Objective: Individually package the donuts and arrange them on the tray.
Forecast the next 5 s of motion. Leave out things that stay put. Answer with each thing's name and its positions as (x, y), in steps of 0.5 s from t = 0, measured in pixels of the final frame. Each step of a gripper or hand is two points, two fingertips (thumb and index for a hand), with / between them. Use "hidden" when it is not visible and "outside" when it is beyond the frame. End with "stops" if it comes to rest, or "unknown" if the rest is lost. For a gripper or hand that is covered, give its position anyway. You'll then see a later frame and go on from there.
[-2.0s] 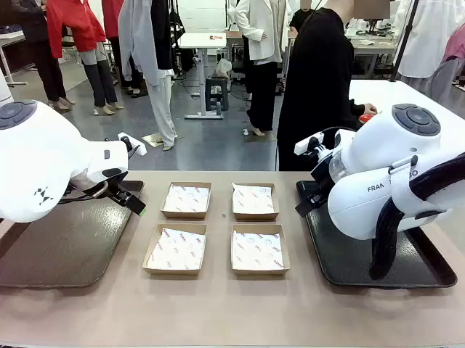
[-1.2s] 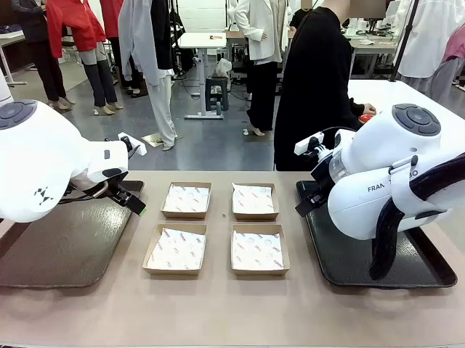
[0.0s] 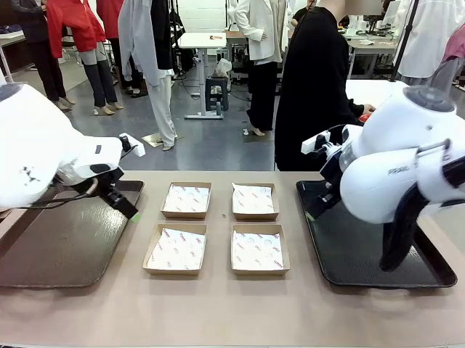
red glazed donut: (368, 118) (369, 113) (364, 108) (350, 107) (336, 106) (305, 107) (273, 108) (253, 115) (242, 123) (239, 130) (234, 132)
purple sprinkled donut: hidden (373, 122) (369, 116) (344, 113) (319, 110) (283, 109) (247, 107) (225, 112) (212, 119) (205, 126) (199, 129)
yellow frosted donut: hidden hidden (398, 117) (368, 118) (339, 118) (294, 118) (249, 117) (221, 123) (204, 131) (198, 141) (194, 145)
chocolate frosted donut: hidden hidden (390, 109) (373, 112) (357, 114) (316, 116) (275, 119) (248, 126) (235, 135) (233, 144) (231, 147)
small black serving tray: (382, 123) (384, 120) (379, 116) (359, 116) (339, 117) (300, 117) (261, 118) (235, 124) (220, 133) (216, 142) (212, 145)
hand on the left: outside outside outside outside (317, 123)/(309, 128) (270, 119)/(263, 123) (223, 115)/(217, 118) (195, 119)/(189, 122) (177, 127)/(172, 129) (168, 137)/(161, 139) (161, 142)/(154, 145)
hand on the right: (369, 113)/(376, 112) (371, 107)/(377, 107) (368, 101)/(375, 102) (365, 104)/(372, 104) (362, 108)/(368, 107) (330, 113)/(336, 114) (298, 118)/(304, 120) (276, 127)/(284, 130) (267, 136)/(275, 140) (268, 143)/(275, 147) (264, 145)/(272, 148)
robot's left gripper: (135, 220)/(116, 202) (84, 221)/(65, 200) (48, 219)/(28, 198) (54, 222)/(34, 201) (72, 208)/(61, 204) (25, 159)/(46, 191) outside/(15, 202) outside outside stops
robot's right gripper: (334, 199)/(310, 216) (377, 207)/(354, 227) (403, 207)/(380, 230) (399, 209)/(377, 231) (382, 220)/(374, 230) (422, 200)/(464, 180) (454, 220)/outside (455, 243)/outside (459, 245)/outside stops

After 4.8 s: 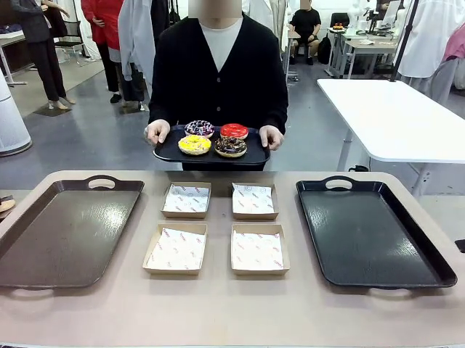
red glazed donut: (234, 132) (233, 132) (236, 131) (243, 128) (245, 126) (245, 124) (245, 122) (244, 121) stops
purple sprinkled donut: (199, 129) (198, 130) (201, 129) (209, 126) (211, 124) (211, 122) (211, 120) (211, 119) stops
yellow frosted donut: (194, 145) (194, 145) (198, 144) (206, 140) (207, 138) (208, 135) (208, 134) (209, 132) (209, 131) stops
chocolate frosted donut: (230, 147) (231, 147) (234, 145) (241, 142) (242, 140) (242, 137) (242, 136) (242, 134) (242, 133) stops
small black serving tray: (212, 145) (212, 145) (216, 144) (223, 141) (224, 138) (225, 136) (225, 134) (226, 133) stops
hand on the left: (161, 141)/(154, 144) (160, 142)/(153, 145) (164, 141)/(157, 144) (172, 138)/(166, 141) (174, 135)/(168, 137) (175, 132)/(169, 135) (176, 131)/(170, 134) (176, 130)/(170, 133) stops
hand on the right: (264, 145)/(272, 149) (264, 145)/(272, 148) (268, 143)/(275, 146) (274, 140)/(282, 144) (275, 138)/(282, 142) (275, 137)/(282, 140) (274, 136)/(281, 139) (273, 135)/(280, 138) (273, 133)/(280, 136) (273, 130)/(280, 135) (273, 129)/(279, 133)
robot's right gripper: (457, 246)/outside (457, 246)/outside (457, 246)/outside (457, 246)/outside (457, 245)/outside (403, 195)/(404, 167) (339, 179)/(314, 167) (320, 182)/(291, 182) (300, 194)/(272, 194) (295, 195)/(267, 194) (295, 195)/(267, 195)

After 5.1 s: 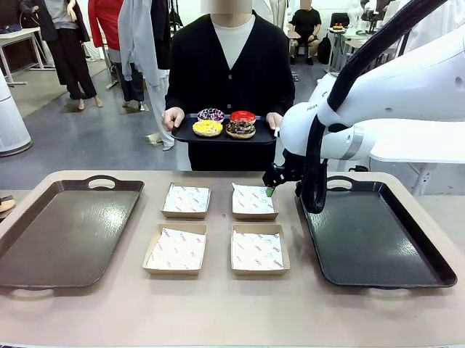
paper-lined cardboard box: (255, 201) (255, 201) (255, 201) (255, 201) (255, 201) (253, 202) (251, 203) (246, 182) (252, 159) (256, 152) (255, 152)
hand on the left: (176, 127)/(170, 130) (177, 126)/(171, 130) (177, 126)/(171, 130) (176, 126)/(170, 130) (176, 127)/(170, 130) (176, 127)/(169, 130) (175, 127)/(168, 130) (174, 126)/(168, 130) (188, 107)/(180, 113) (227, 109)/(230, 111) (244, 112)/(257, 112)
robot's right gripper: (295, 195)/(267, 195) (293, 199)/(264, 198) (279, 200)/(251, 198) (285, 198)/(257, 198) (272, 203)/(268, 203) (274, 203)/(266, 203) (269, 201)/(269, 201) (264, 187)/(264, 187) (275, 150)/(274, 150) stops

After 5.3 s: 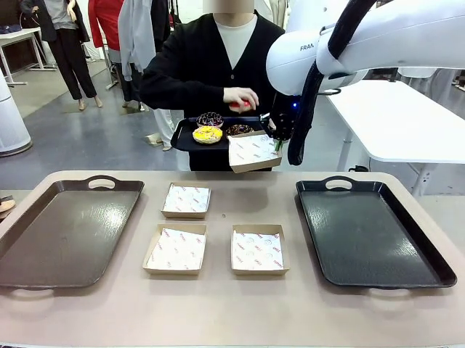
red glazed donut: (240, 106) (240, 109) (248, 142) (252, 151) (253, 152) (279, 158) (312, 165) (345, 173) (346, 180) (348, 188) (348, 189)
yellow frosted donut: (208, 135) (210, 136) (213, 138) (214, 140) (210, 140) (206, 138) (204, 137) (201, 135) (208, 133) (214, 130) (217, 129)
chocolate frosted donut: (240, 133) (243, 134) (246, 136) (246, 138) (242, 137) (239, 136) (237, 135) (235, 133) (241, 132) (247, 131) (250, 130)
small black serving tray: (225, 134) (227, 135) (230, 137) (230, 138) (226, 138) (223, 137) (221, 136) (218, 135) (224, 133) (231, 131) (234, 130)
paper-lined cardboard box: (255, 152) (255, 152) (255, 152) (255, 153) (255, 154) (283, 159) (318, 166) (352, 173) (353, 180) (354, 188) (354, 189)
hand on the left: (241, 107)/(256, 106) (226, 117)/(247, 114) (234, 152)/(251, 152) (235, 157)/(250, 157) (185, 136)/(182, 144) (170, 131)/(164, 140) (168, 131)/(163, 139) (166, 130)/(161, 138) (172, 128)/(169, 134) (179, 125)/(176, 131) (182, 123)/(178, 129)
hand on the right: outside outside outside outside outside outside outside (266, 131)/(272, 135) (272, 130)/(278, 134) (278, 129)/(284, 134) (281, 128)/(286, 133)
robot's left gripper: outside outside outside outside outside outside (48, 149)/(33, 177) (125, 167)/(95, 178) (156, 177)/(125, 180) (168, 193)/(138, 192) (176, 202)/(146, 200)
robot's right gripper: (276, 149)/(276, 149) (276, 149)/(276, 149) (276, 149)/(276, 149) (276, 149)/(276, 149) (276, 149)/(276, 149) (282, 152)/(281, 152) (340, 152)/(340, 152) (373, 172)/(373, 172) (375, 190)/(375, 190) stops

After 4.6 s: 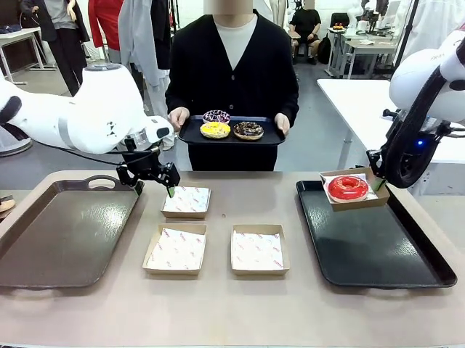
red glazed donut: (348, 189) (348, 189) (348, 189) (345, 194) (339, 194) (332, 195) (327, 196) (325, 196) stops
paper-lined cardboard box: (354, 189) (354, 189) (354, 189) (351, 194) (345, 194) (336, 195) (331, 196) (329, 196) stops
robot's left gripper: (171, 196)/(141, 194) (176, 202)/(146, 201) (176, 202)/(146, 200) (175, 201)/(146, 199) (179, 193)/(150, 191) (183, 195)/(155, 193) (182, 196)/(154, 194) (181, 197)/(153, 195) (179, 197)/(151, 195) (178, 198)/(150, 196) (168, 202)/(161, 201)
robot's right gripper: (375, 188)/(374, 188) (375, 188)/(374, 188) (375, 188)/(374, 188) (372, 190)/(371, 190) (368, 192)/(367, 192) (355, 191)/(354, 191) (352, 193)/(352, 193) (348, 194)/(347, 194) (346, 192)/(346, 192) (345, 193)/(345, 193) (360, 192)/(332, 189)

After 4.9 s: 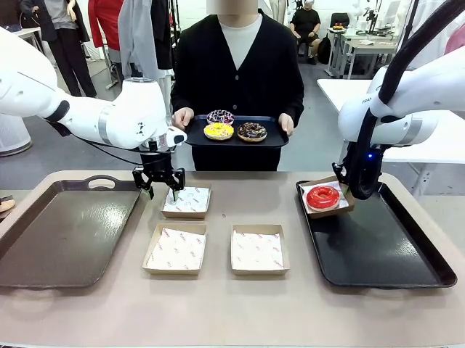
purple sprinkled donut: (220, 118) (220, 118) (221, 118) (221, 117) (220, 117) (219, 118) (220, 119) (220, 120) (219, 121) (212, 112) (201, 128)
paper-lined cardboard box: (187, 200) (185, 200) (183, 201) (182, 201) (181, 193) (180, 175) (181, 161) (182, 154) stops
hand on the left: (185, 124)/(182, 130) (186, 124)/(182, 130) (186, 123)/(182, 130) (186, 123)/(182, 129) (185, 123)/(181, 129) (185, 122)/(180, 128) (191, 121)/(190, 126) (206, 124)/(218, 123) (209, 127)/(223, 125) (202, 114)/(214, 112) (186, 129)/(197, 133)
robot's left gripper: (167, 202)/(162, 201) (170, 202)/(159, 202) (165, 202)/(164, 202) (165, 202)/(165, 202) (163, 194)/(163, 194) (158, 171)/(157, 171) (159, 154)/(159, 154) (161, 149)/(160, 149) stops
robot's right gripper: (357, 193)/(334, 190) (361, 192)/(332, 188) (361, 191)/(331, 188) (364, 190)/(333, 187) (374, 182)/(346, 172) (429, 174)/(417, 148) (448, 196)/(446, 166) (452, 209)/(454, 179) (451, 204)/(454, 175) stops

